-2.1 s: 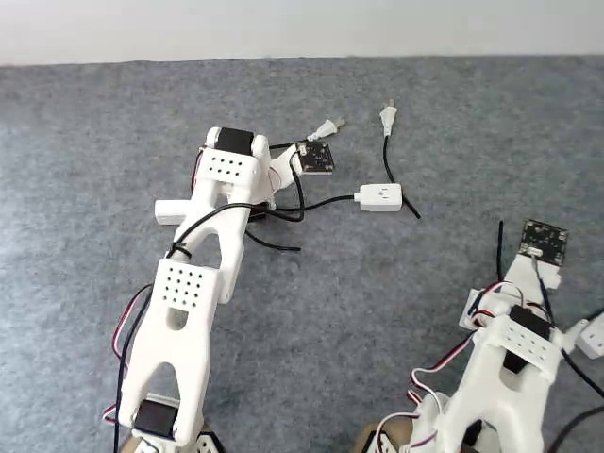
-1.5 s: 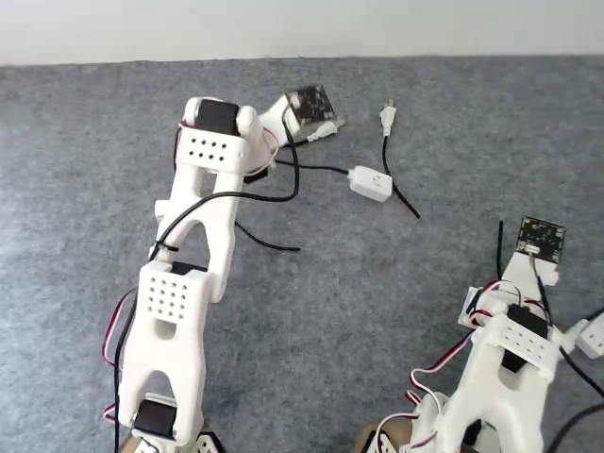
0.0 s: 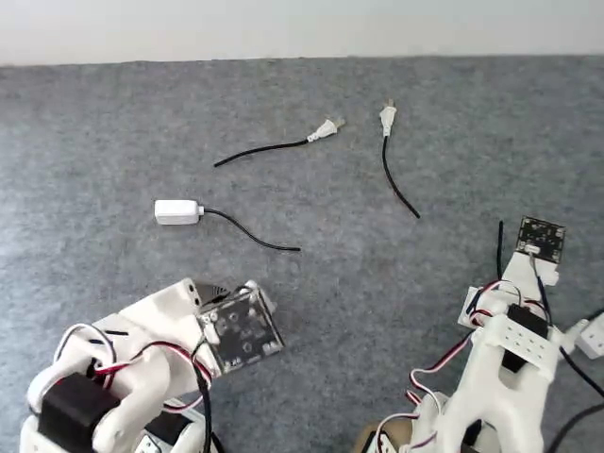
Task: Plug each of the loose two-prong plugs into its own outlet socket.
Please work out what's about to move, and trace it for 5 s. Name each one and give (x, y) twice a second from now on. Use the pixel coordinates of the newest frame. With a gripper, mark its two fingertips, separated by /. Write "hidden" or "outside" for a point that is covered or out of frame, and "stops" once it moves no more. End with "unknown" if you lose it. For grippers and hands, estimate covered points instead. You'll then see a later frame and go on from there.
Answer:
white outlet socket with black cord: (245, 293) (245, 275) (268, 250) (273, 238) (277, 233) stops
left gripper: (217, 290)/(222, 293) (220, 258)/(226, 261) (258, 229)/(263, 233) (268, 213)/(281, 219) (259, 195)/(304, 208) (225, 158)/(270, 170) (218, 155)/(244, 178) (191, 146)/(210, 167) (197, 147)/(212, 163) (212, 150)/(223, 162) (220, 151)/(228, 159)

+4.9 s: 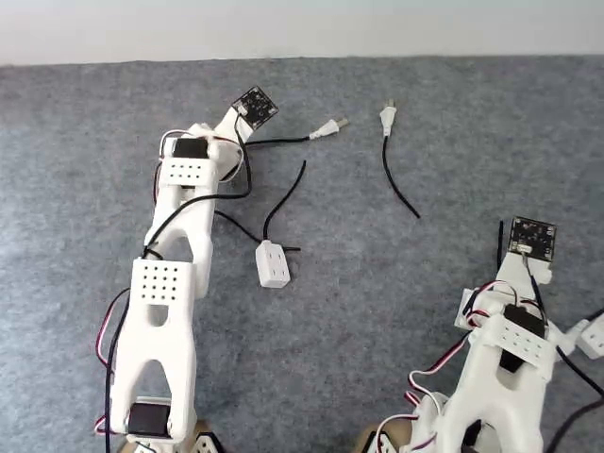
white two-prong plug with black cord: (289, 140) (285, 142) (280, 145) (280, 145) (279, 144) (276, 141) (253, 140) (217, 140) (212, 165) stops
left gripper: (225, 153)/(232, 160) (204, 143)/(212, 151) (183, 132)/(192, 142) (197, 149)/(215, 164) (209, 157)/(226, 171) (220, 158)/(229, 166) (215, 149)/(221, 154) (198, 133)/(204, 137) (194, 135)/(219, 148) (175, 169)/(199, 182) (174, 180)/(198, 191)

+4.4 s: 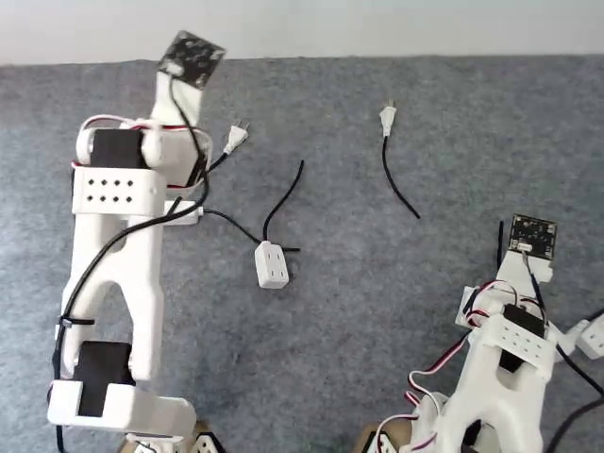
left gripper: (176, 166)/(199, 179) (173, 179)/(199, 192) (177, 180)/(194, 189) (181, 177)/(189, 182) (181, 175)/(188, 179) (180, 175)/(198, 189) (188, 166)/(207, 180) (193, 161)/(213, 175) (191, 171)/(211, 187) (188, 180)/(203, 192) (191, 180)/(198, 186)

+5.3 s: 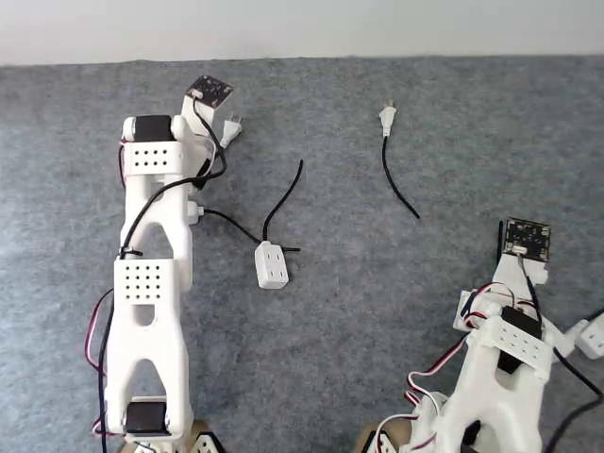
white two-prong plug with black cord: (210, 163) (199, 157) (187, 166) (191, 184) (241, 281) (302, 300) (340, 350) stops
left gripper: (193, 179)/(200, 184) (191, 166)/(197, 171) (181, 175)/(188, 178) (180, 193)/(188, 196) (224, 301)/(230, 306) (279, 327)/(286, 333) (331, 350)/(343, 361) (293, 302)/(343, 325) (276, 276)/(321, 288) (270, 259)/(309, 266) (263, 252)/(302, 256)

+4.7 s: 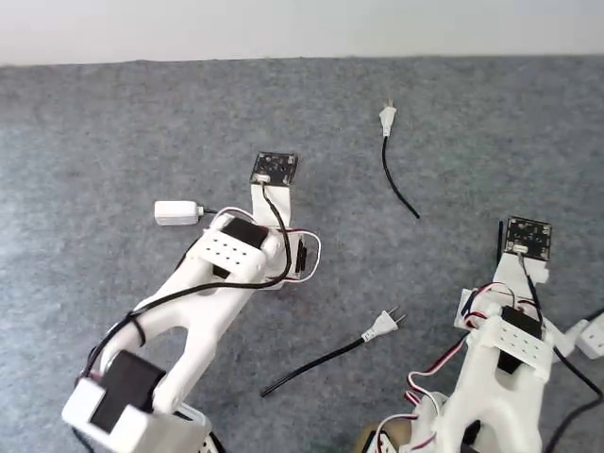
left gripper: (267, 253)/(305, 258) (261, 251)/(300, 255) (260, 247)/(301, 250) (253, 248)/(292, 250) (236, 254)/(278, 253) (192, 257)/(235, 250) (157, 267)/(197, 254) stops
right gripper: (498, 315)/(485, 311) (498, 315)/(485, 311) (498, 315)/(485, 311) (496, 316)/(483, 312) (488, 318)/(475, 314) (485, 316)/(469, 312) (454, 309)/(432, 307) (403, 308)/(373, 308) (383, 323)/(350, 318) (383, 329)/(353, 324) (384, 331)/(356, 329)

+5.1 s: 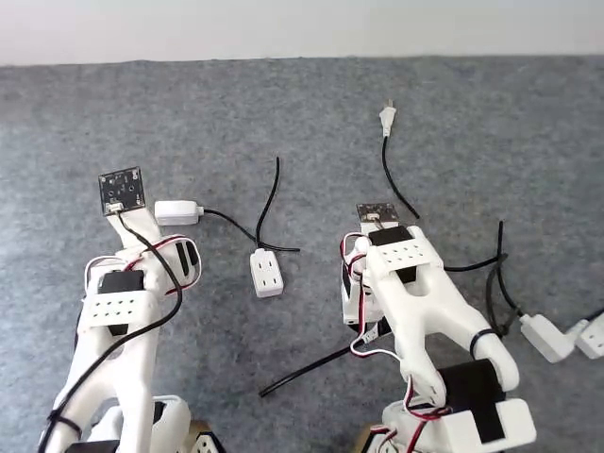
white two-prong plug with black cord: (340, 350) (340, 348) (346, 347) (351, 345) (351, 345) (351, 345) (351, 345) (352, 345) (340, 319) (327, 292) (312, 234)
left gripper: (158, 266)/(196, 253) (158, 266)/(196, 253) (151, 259)/(191, 248) (142, 250)/(183, 241) stops
right gripper: (384, 331)/(357, 330) (385, 324)/(364, 343) (391, 321)/(384, 344) (396, 320)/(399, 345) (388, 316)/(394, 341) (388, 317)/(394, 342) (378, 319)/(388, 339) (381, 324)/(386, 333) (373, 308)/(375, 318) (365, 292)/(365, 302) (346, 258)/(341, 265)

